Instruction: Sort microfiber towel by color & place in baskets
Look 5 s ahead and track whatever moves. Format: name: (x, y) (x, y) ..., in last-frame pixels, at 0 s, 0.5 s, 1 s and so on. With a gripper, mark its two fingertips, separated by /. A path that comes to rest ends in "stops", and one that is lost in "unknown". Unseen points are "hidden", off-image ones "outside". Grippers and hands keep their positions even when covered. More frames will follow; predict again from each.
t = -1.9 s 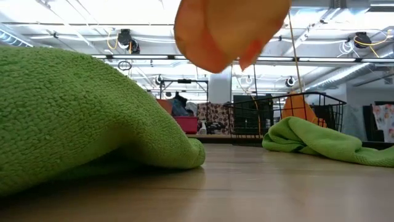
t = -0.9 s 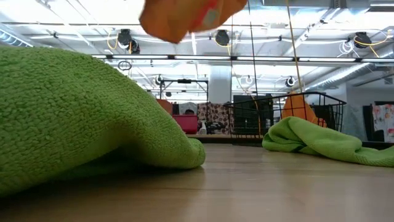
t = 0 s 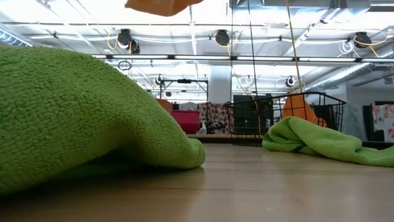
orange microfiber towel: (163, 2) (160, 1) (168, 7) (184, 17) (199, 28) (220, 36) (243, 43) (265, 51) (263, 87) (260, 103) (261, 110)
robot's right gripper: outside outside outside outside outside outside outside (251, 40)/(251, 39) (249, 77)/(250, 77) (250, 92)/(252, 92) (260, 102)/(266, 100)

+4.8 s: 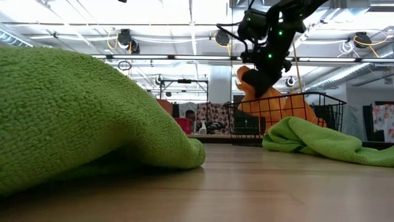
orange microfiber towel: (262, 105) (260, 117) (259, 127) stops
green microfiber towel: (77, 120) (77, 120) (77, 120) (77, 120) (77, 120) (77, 120) (75, 124) (106, 99) (160, 52) (130, 45) (129, 38)
robot's left gripper: outside outside outside outside outside (127, 9)/outside (85, 88)/outside (70, 160)/outside outside outside outside
robot's right gripper: (257, 96)/(260, 94) (263, 98)/(272, 96) (262, 93)/(266, 93) (253, 89)/(253, 89) (259, 36)/(259, 36) (294, 63)/(294, 63) (285, 73)/(285, 73) (282, 69)/(282, 69) outside outside outside

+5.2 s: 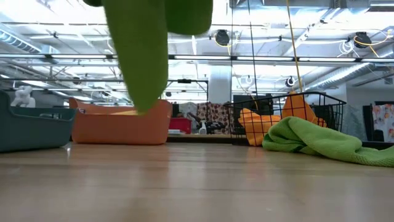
green microfiber towel: (151, 28) (179, 55) (195, 81) (200, 95) (200, 90) (203, 45) (289, 15) (318, 10) (254, 14) (251, 17) (252, 20)
robot's left gripper: outside outside (156, 31)/(155, 30) (178, 31)/(176, 29) outside outside outside outside outside outside outside
robot's right gripper: outside outside outside/(257, 2) outside/(233, 8) (196, 80)/(194, 82) outside outside outside outside outside outside

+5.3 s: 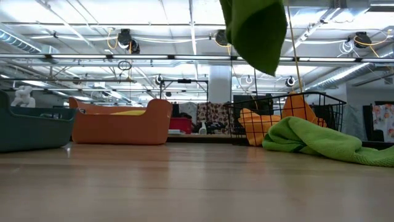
green microfiber towel: (255, 22) (232, 27) (209, 32) (202, 37) (205, 42) (209, 44) (212, 30) (215, 17) (216, 9) (209, 8) (167, 15)

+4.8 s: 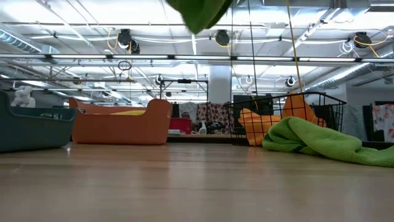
green microfiber towel: (198, 6) (121, 28) (54, 53) (33, 83) (30, 98) (35, 111) (35, 114) (34, 116) (33, 117) stops
robot's left gripper: outside outside (55, 34)/(55, 34) (26, 70)/(26, 70) (7, 80)/(12, 83) (34, 68)/(34, 71) (67, 88)/(66, 89) (40, 117)/(40, 118) (34, 98)/(32, 99) (40, 96)/(38, 98) (29, 98)/(28, 98)
robot's right gripper: outside outside (270, 31)/(268, 28) (270, 30)/(268, 28) (270, 30)/(268, 27) (269, 30)/(267, 27) (262, 25)/(261, 22) (263, 25)/(262, 23) (264, 26)/(262, 23) (264, 26)/(263, 24) (268, 31)/(266, 27)

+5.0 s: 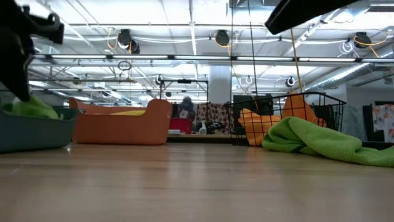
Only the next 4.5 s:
green microfiber towel: (323, 144) (324, 144) (324, 145) (325, 146) (325, 147) (325, 147) (322, 141) (310, 84) (280, 24) (267, 19)
robot's left gripper: (29, 98)/(28, 98) (84, 44)/(84, 43) (109, 32)/(109, 31) (110, 31)/(110, 30) (110, 34)/(110, 32) (110, 34)/(110, 32) (110, 33)/(110, 32) (124, 7)/(124, 4) outside outside
robot's right gripper: (268, 31)/(266, 27) (307, 68)/(306, 63) (317, 141)/(327, 126) (295, 155)/(311, 145) (291, 114)/(308, 111) (301, 154)/(316, 140) (315, 155)/(317, 152) (308, 87)/(308, 87) outside outside

